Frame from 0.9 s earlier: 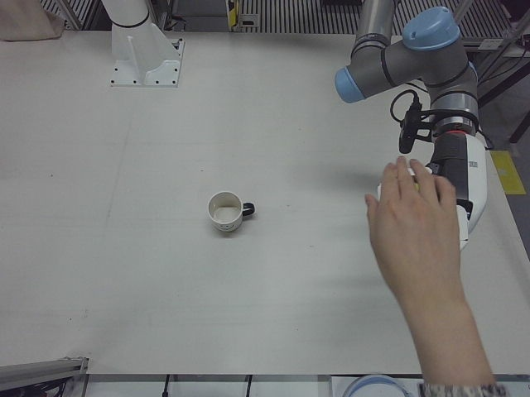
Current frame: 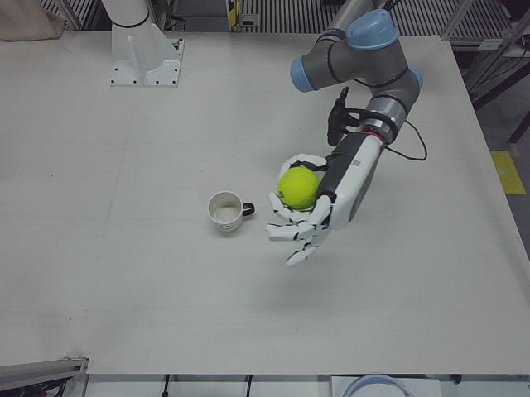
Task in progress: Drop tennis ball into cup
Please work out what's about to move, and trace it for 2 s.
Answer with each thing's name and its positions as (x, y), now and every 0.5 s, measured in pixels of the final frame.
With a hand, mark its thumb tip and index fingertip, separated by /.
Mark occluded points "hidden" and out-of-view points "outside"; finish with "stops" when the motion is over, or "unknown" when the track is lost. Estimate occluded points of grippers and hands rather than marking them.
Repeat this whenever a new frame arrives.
yellow tennis ball: (298, 188) (247, 190) (215, 195) (220, 204) (224, 214)
white robot hand: (280, 181)/(271, 194) (233, 182)/(226, 194) (209, 184)/(205, 204) (225, 187)/(227, 233) (242, 189)/(249, 263)

